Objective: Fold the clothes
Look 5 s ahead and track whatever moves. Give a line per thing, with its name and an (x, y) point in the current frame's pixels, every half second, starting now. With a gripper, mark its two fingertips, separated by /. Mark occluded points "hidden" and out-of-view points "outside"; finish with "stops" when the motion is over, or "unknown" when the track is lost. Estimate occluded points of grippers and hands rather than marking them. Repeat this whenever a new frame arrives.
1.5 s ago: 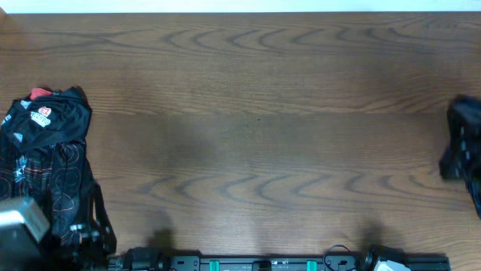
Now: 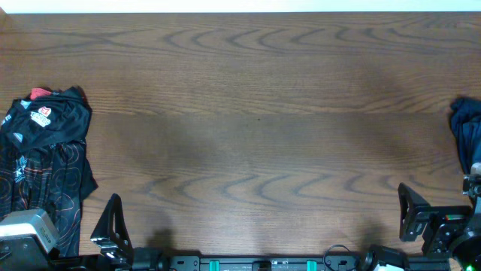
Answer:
robot's left gripper: (53, 196)/(117, 189) (54, 196)/(117, 190) (11, 150)/(87, 147) (66, 158)/(125, 157) (89, 155)/(138, 150) (118, 152)/(157, 145) (123, 156)/(161, 149) stops
robot's right gripper: (402, 182)/(466, 181) (400, 186)/(463, 185) (400, 186)/(463, 185) (400, 186)/(463, 185) (400, 186)/(463, 185) (400, 186)/(463, 185) (400, 186)/(463, 185) (400, 186)/(463, 185) (400, 186)/(463, 185) (404, 179)/(469, 175) (359, 150)/(408, 132)

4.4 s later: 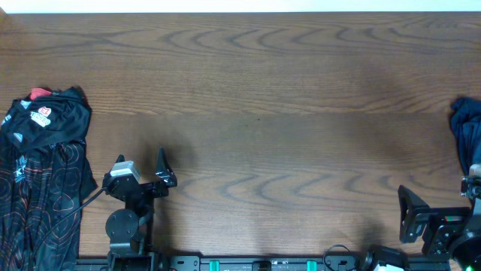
robot's right gripper: (403, 183)/(467, 181) (374, 145)/(427, 130) (331, 170)/(371, 149) (331, 166)/(369, 154) stops

